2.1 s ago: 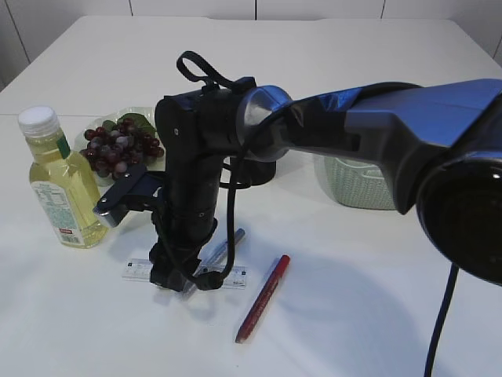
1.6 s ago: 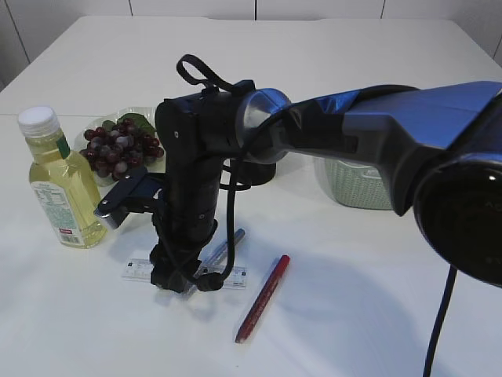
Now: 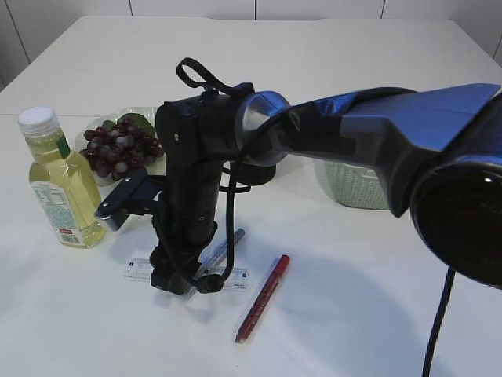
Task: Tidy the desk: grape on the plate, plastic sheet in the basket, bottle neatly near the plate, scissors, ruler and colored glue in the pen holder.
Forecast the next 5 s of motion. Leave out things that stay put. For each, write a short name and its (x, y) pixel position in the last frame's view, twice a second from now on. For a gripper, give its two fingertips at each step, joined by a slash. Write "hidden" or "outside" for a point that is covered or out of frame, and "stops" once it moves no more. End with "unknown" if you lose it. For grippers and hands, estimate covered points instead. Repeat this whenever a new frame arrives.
clear plastic ruler: (186, 275) (184, 275) (185, 276) (189, 274) (193, 275) (190, 269) (187, 265) (185, 261) (180, 244) (179, 217) (182, 157)
robot's right gripper: (171, 290)/(184, 263) (172, 291)/(185, 265) (175, 288)/(184, 268) (183, 285)/(191, 265) (185, 285)/(194, 265) (187, 281)/(196, 261) (181, 277)/(191, 258) (169, 262)/(184, 245) (163, 252)/(181, 238) (159, 222)/(179, 207) (168, 168)/(188, 153)

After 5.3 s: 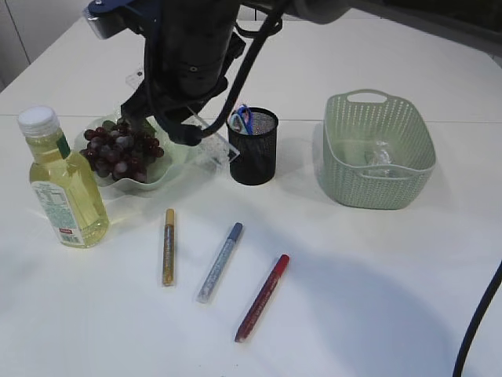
clear plastic ruler: (183, 118) (169, 82) (197, 37) (249, 30) (244, 27) (249, 43) (251, 62) (251, 89) (251, 128) stops
robot's right gripper: (168, 122)/(188, 107) (150, 81)/(168, 65) (171, 21)/(192, 4) (235, 12)/(258, 2) (227, 23)/(248, 13) (235, 43)/(255, 38) (240, 70)/(258, 65) (240, 80)/(258, 75) (235, 86)/(259, 79) (239, 69)/(265, 62) (278, 67)/(308, 57)

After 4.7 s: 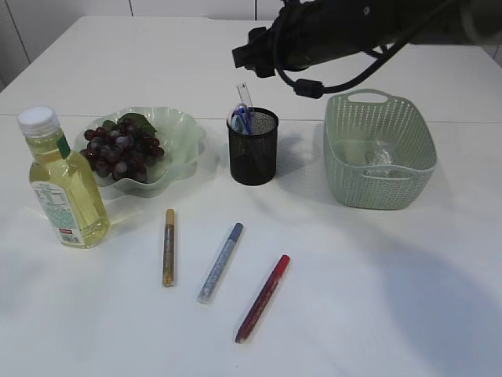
robot's left gripper: outside outside/(7, 99) (61, 147)/(94, 151) (106, 187)/(137, 191) (132, 202)/(159, 202) (168, 230)/(191, 230) (167, 237)/(188, 236) (172, 246)/(192, 245) (173, 249)/(193, 248) stops
robot's right gripper: (247, 61)/(275, 54) (299, 82)/(329, 71) (309, 136)/(341, 128) (345, 163)/(379, 153) (413, 177)/(451, 165) (434, 162)/(472, 151) (448, 179)/(485, 166) stops

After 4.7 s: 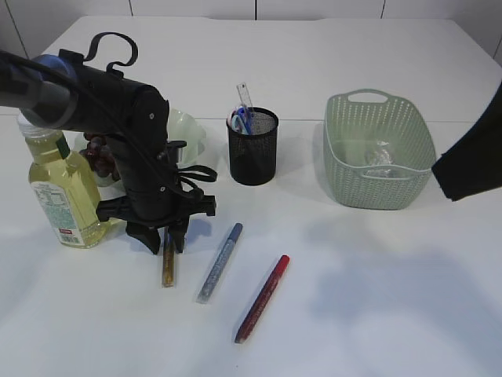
gold glitter glue pen: (169, 247) (169, 247) (169, 247) (170, 248) (170, 251) (169, 259) (175, 238) (194, 175) (200, 84) (214, 65) (228, 47)
robot's left gripper: (174, 252)/(194, 251) (176, 250)/(195, 249) (177, 250)/(194, 249) (178, 253)/(195, 252) (182, 255)/(187, 255) (179, 264)/(184, 265) (185, 245)/(190, 246) (218, 170)/(222, 171) (209, 97)/(214, 98) (225, 70)/(229, 70) (247, 52)/(251, 52)
robot's right gripper: (448, 179)/(484, 166) (448, 179)/(484, 166) (448, 179)/(484, 166) (448, 179)/(484, 166) (448, 179)/(484, 166) (448, 179)/(484, 166) (448, 179)/(484, 166) (451, 179)/(488, 165) (451, 179)/(488, 165) (477, 174)/outside outside

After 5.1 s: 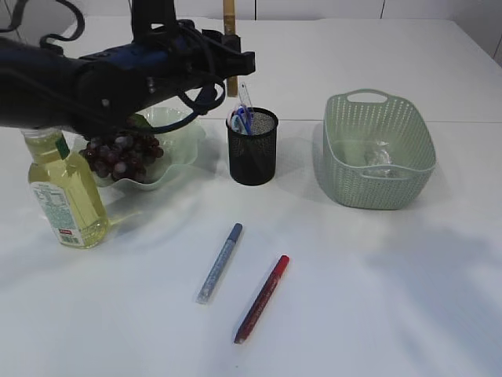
gold glitter glue pen: (231, 44) (241, 62) (252, 81) (258, 89) (260, 91) (260, 92) (260, 92) (261, 105) (262, 120) (264, 136) (264, 139)
robot's left gripper: (253, 50)/(258, 50) (279, 66)/(283, 67) (277, 88)/(280, 88) (281, 88)/(284, 88) (280, 95)/(284, 95) (280, 95)/(284, 96) (279, 95)/(285, 96) (277, 94)/(287, 95) (276, 92)/(289, 93) (255, 76)/(270, 78) (236, 155)/(253, 159)

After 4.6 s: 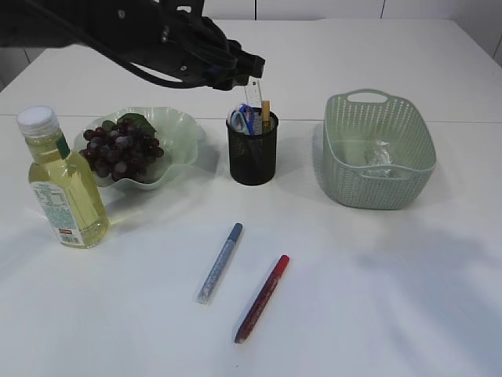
silver glitter glue pen: (220, 263) (220, 263) (220, 263) (220, 263) (220, 263) (220, 263) (220, 263) (221, 263) (222, 264) (224, 249) (229, 210)
robot's left gripper: (246, 84)/(261, 86) (241, 168)/(258, 173) (228, 240)/(244, 246) (232, 249)/(247, 255) (224, 259)/(239, 264) (225, 267)/(241, 272) (227, 267)/(242, 272) (230, 267)/(245, 271) (234, 271)/(241, 273) (232, 267)/(236, 268) (246, 214)/(250, 215)
robot's right gripper: outside outside (500, 155)/outside (498, 158)/outside stops

